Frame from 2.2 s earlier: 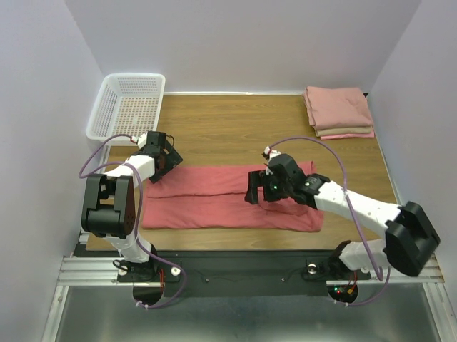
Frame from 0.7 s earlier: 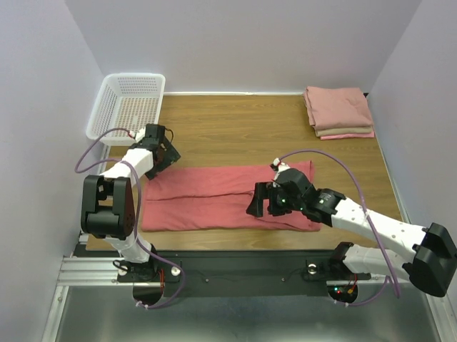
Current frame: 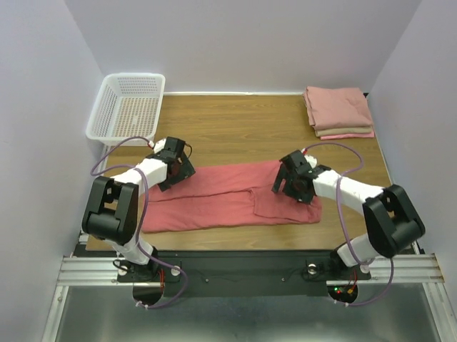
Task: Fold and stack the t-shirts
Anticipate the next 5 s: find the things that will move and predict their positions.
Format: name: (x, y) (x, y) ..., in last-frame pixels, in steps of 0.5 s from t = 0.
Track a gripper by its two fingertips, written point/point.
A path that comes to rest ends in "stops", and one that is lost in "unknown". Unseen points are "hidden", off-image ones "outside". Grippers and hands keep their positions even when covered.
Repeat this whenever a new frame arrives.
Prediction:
coral red t-shirt: (232, 196) (236, 177) (240, 175) (246, 177) (246, 177) (246, 177) (246, 177) (246, 177) (246, 177) (244, 171) (243, 159)
left gripper: (163, 189)/(193, 172) (193, 203)/(219, 184) (212, 218)/(239, 199) (226, 232)/(257, 215) (225, 248)/(242, 237) (219, 251)/(227, 245) (223, 249)/(226, 244) (224, 249)/(227, 244) (222, 248)/(224, 244) (222, 236)/(223, 233) (219, 203)/(220, 200)
right gripper: (276, 191)/(301, 202) (259, 144)/(278, 147) (246, 126)/(264, 128) (235, 115)/(254, 118) (256, 131)/(277, 134) (282, 203)/(303, 208) (284, 222)/(304, 228) (287, 233)/(301, 239) (287, 235)/(293, 238) (285, 219)/(287, 221) (280, 188)/(283, 191)

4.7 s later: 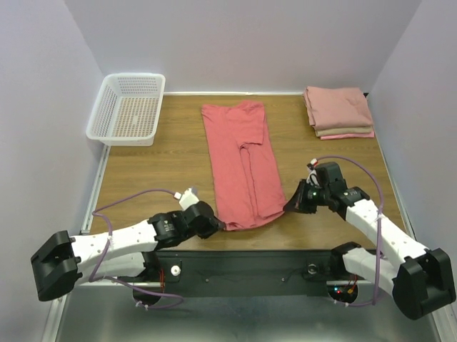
coral red t-shirt: (243, 167) (242, 155) (241, 149) (240, 147) stops
left gripper: (223, 228)/(224, 225) (216, 187)/(218, 184) (212, 165)/(214, 162) (210, 152)/(211, 150) (213, 151)/(214, 148) (212, 150)/(219, 145) (199, 176)/(211, 168) (187, 194)/(202, 184) (187, 196)/(203, 184) (198, 195)/(211, 185) (212, 192)/(220, 185)
right gripper: (284, 208)/(286, 210) (278, 175)/(280, 177) (268, 150)/(271, 152) (266, 144)/(268, 146) (269, 145)/(271, 147) (265, 142)/(278, 148) (243, 152)/(261, 156) (229, 153)/(246, 154) (232, 145)/(247, 146) (251, 151)/(266, 154) (277, 170)/(293, 176)

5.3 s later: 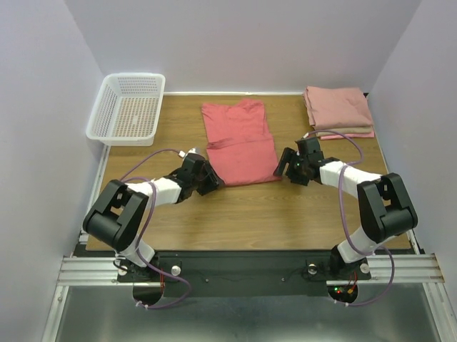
coral red t-shirt: (240, 144) (240, 144) (241, 152) (242, 163) (241, 157) (240, 152) (238, 149) stops
left gripper: (216, 189)/(223, 183) (218, 187)/(220, 184) (221, 195)/(223, 193) (228, 201)/(230, 198) (218, 178)/(220, 174) (206, 152)/(207, 149) (200, 143)/(203, 139) (196, 143)/(205, 136) (185, 156)/(200, 145) (174, 184)/(187, 170) (172, 190)/(186, 177)
right gripper: (276, 175)/(292, 182) (276, 178)/(283, 182) (281, 184)/(283, 187) (288, 176)/(291, 179) (283, 151)/(285, 154) (270, 126)/(272, 128) (260, 117)/(263, 119) (259, 121)/(269, 125) (261, 135)/(278, 137) (260, 147)/(272, 145) (258, 147)/(263, 146)

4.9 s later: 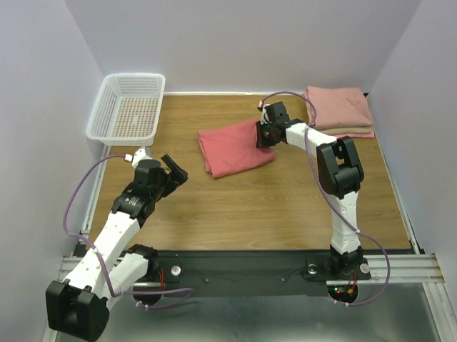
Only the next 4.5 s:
coral red t-shirt: (236, 148) (251, 137) (274, 120) (296, 103) (314, 86) (326, 85) (335, 97) (338, 100) stops
right gripper: (259, 148)/(264, 146) (267, 129)/(271, 128) (281, 102)/(284, 101) (295, 77)/(298, 77) (308, 63)/(312, 63) (323, 62)/(327, 62) (340, 76)/(344, 76) (344, 90)/(370, 90) (337, 134)/(363, 139) (329, 170)/(346, 180)

